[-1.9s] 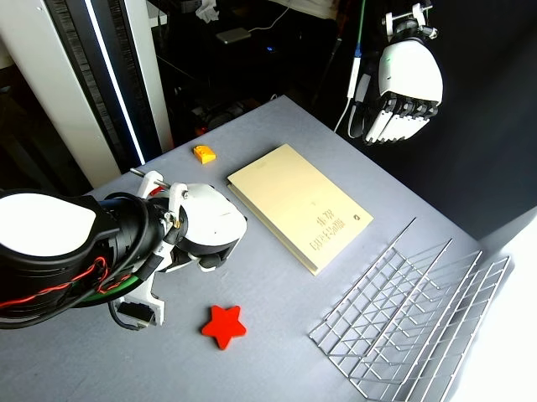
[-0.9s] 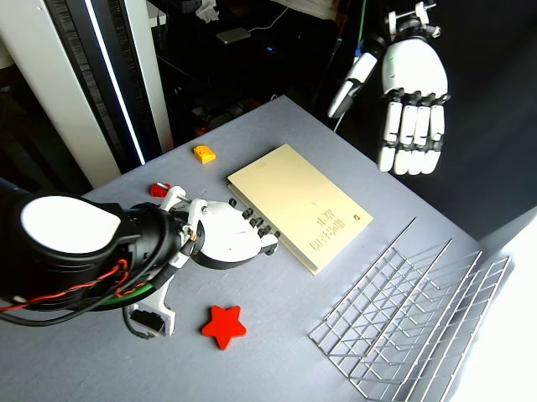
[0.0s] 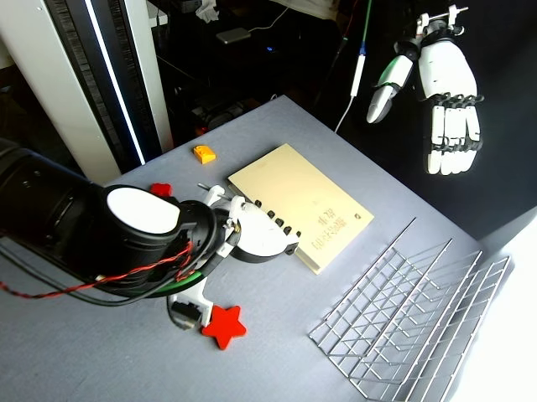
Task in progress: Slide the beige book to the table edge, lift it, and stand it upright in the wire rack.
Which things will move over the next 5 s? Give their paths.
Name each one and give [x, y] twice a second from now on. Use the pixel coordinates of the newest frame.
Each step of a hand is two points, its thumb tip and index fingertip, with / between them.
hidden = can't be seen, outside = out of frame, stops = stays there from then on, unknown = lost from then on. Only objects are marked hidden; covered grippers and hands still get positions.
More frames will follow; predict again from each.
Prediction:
beige book: [301, 205] [308, 200] [319, 188] [323, 185] [329, 179] [335, 172] [338, 168] [342, 163] [344, 161] stops
left robot hand: [237, 229]/[263, 217] [249, 222]/[274, 209] [263, 208]/[285, 196] [267, 203]/[291, 191] [275, 196]/[298, 184] [284, 186]/[306, 175] [286, 178]/[308, 166] [289, 169]/[311, 158] [290, 164]/[313, 153] [293, 163]/[316, 153] [297, 162]/[320, 152]
right robot hand: [372, 120]/[433, 172] [380, 118]/[441, 173] [394, 110]/[456, 170] [398, 112]/[460, 171] [400, 113]/[462, 172] [401, 114]/[463, 172] [404, 115]/[468, 173] [407, 116]/[472, 173] [434, 130]/[494, 177] [455, 140]/[512, 179] [466, 145]/[522, 180]

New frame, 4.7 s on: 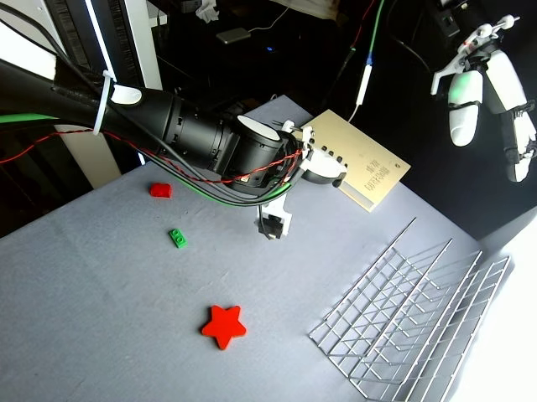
left robot hand: [295, 164]/[318, 154] [298, 161]/[321, 151] [301, 157]/[325, 148] [301, 156]/[324, 147] [286, 160]/[314, 149] [262, 165]/[299, 155] [237, 155]/[280, 147] [216, 143]/[268, 135] [205, 136]/[256, 128] [191, 134]/[244, 126] [189, 131]/[242, 122]
right robot hand: [460, 142]/[516, 179] [469, 146]/[526, 180] [479, 150]/[535, 181] [472, 151]/[528, 176] [465, 151]/[523, 171] [458, 148]/[520, 165] [449, 138]/[512, 157] [435, 135]/[486, 153] [410, 132]/[442, 151] [403, 141]/[424, 157] [395, 154]/[410, 166]

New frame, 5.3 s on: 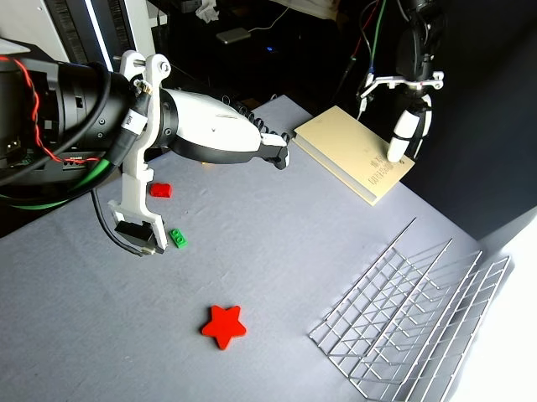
beige book: [353, 154] [350, 153] [349, 147] [355, 144] [362, 140] [381, 142] [417, 144] [453, 137] [473, 125] [494, 129] [518, 145]
left robot hand: [190, 129]/[243, 120] [190, 127]/[243, 118] [190, 126]/[243, 116] [190, 126]/[243, 116] [184, 129]/[239, 120] [166, 130]/[226, 118] [150, 127]/[213, 114] [136, 121]/[200, 106] [129, 121]/[196, 104] [125, 121]/[192, 104] [124, 121]/[191, 105]
right robot hand: [393, 159]/[404, 168] [383, 162]/[394, 168] [379, 157]/[391, 167] [385, 155]/[397, 165] [392, 146]/[404, 158] [412, 139]/[424, 153] [453, 125]/[458, 142] [497, 103]/[497, 126] [525, 75]/[526, 107] [535, 65]/[535, 101] [535, 69]/[535, 105]

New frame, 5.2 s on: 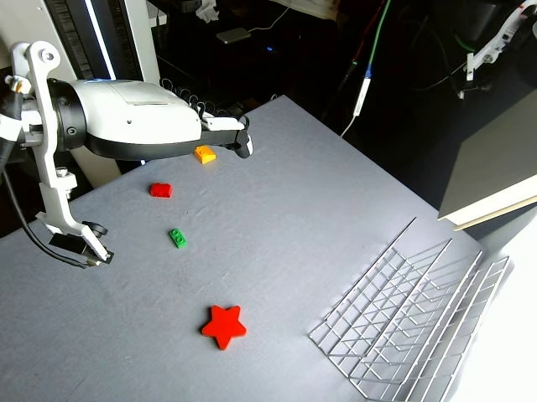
beige book: [529, 152] [516, 151] [501, 153] [483, 162] [474, 172] [474, 192] [474, 211] [474, 224] [474, 236] [474, 247] [471, 251]
left robot hand: [124, 121]/[191, 105] [123, 121]/[190, 105] [122, 121]/[189, 104] [122, 121]/[189, 104] [123, 119]/[190, 102] [125, 116]/[191, 99] [127, 113]/[192, 97] [131, 110]/[194, 94] [135, 108]/[196, 91] [138, 107]/[198, 90] [141, 103]/[200, 87]
right robot hand: [535, 71]/[535, 107] [535, 54]/[535, 89] [532, 47]/[535, 82] [519, 56]/[535, 90] [505, 83]/[535, 116] [500, 109]/[535, 143] [494, 133]/[535, 167] [491, 147]/[535, 180] [488, 160]/[534, 193] [488, 177]/[530, 208] [482, 189]/[523, 218]

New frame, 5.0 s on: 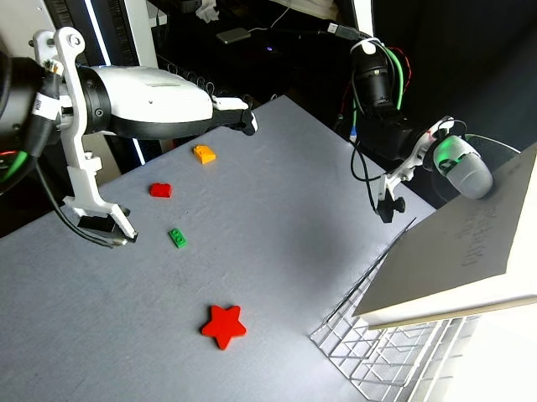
beige book: [471, 251] [481, 253] [486, 247] [475, 245] [468, 243] [470, 241] [470, 239] [463, 239] [458, 237] [465, 240] [469, 241]
left robot hand: [142, 103]/[200, 86] [143, 103]/[200, 86] [144, 102]/[201, 85] [147, 100]/[203, 83] [150, 98]/[204, 82] [152, 97]/[206, 80] [154, 95]/[207, 79] [157, 91]/[209, 74] [160, 89]/[211, 73] [163, 86]/[213, 70] [164, 85]/[213, 69]
right robot hand: [481, 190]/[522, 219] [488, 189]/[530, 219] [496, 177]/[535, 210] [482, 176]/[525, 208] [472, 180]/[516, 210] [474, 176]/[518, 207] [474, 174]/[518, 204] [463, 175]/[509, 205] [458, 177]/[503, 205] [465, 177]/[511, 207] [470, 176]/[514, 207]

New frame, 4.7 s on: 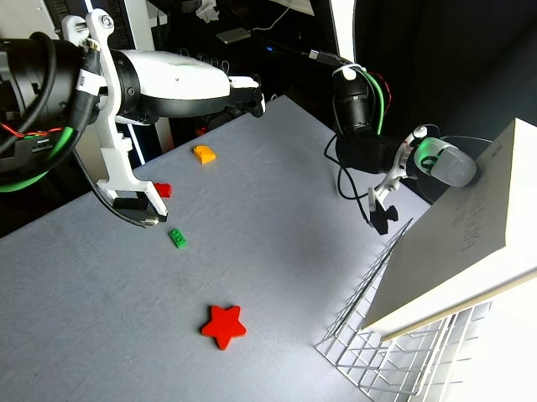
beige book: [467, 241] [470, 240] [467, 242] [469, 241] [430, 262] [419, 267] stops
left robot hand: [164, 85]/[213, 70] [164, 85]/[213, 69] [164, 84]/[213, 68] [165, 82]/[214, 66] [165, 80]/[214, 64] [164, 80]/[213, 64] [162, 81]/[212, 64] [161, 103]/[200, 88] [160, 129]/[185, 117] [157, 151]/[171, 139] [145, 152]/[163, 133]
right robot hand: [467, 177]/[513, 207] [471, 176]/[515, 207] [467, 177]/[512, 208] [471, 174]/[515, 206] [486, 157]/[524, 223] [509, 108]/[530, 195] [532, 53]/[535, 155] [486, 54]/[495, 130] [422, 70]/[443, 108] [369, 78]/[399, 87] [357, 59]/[389, 71]

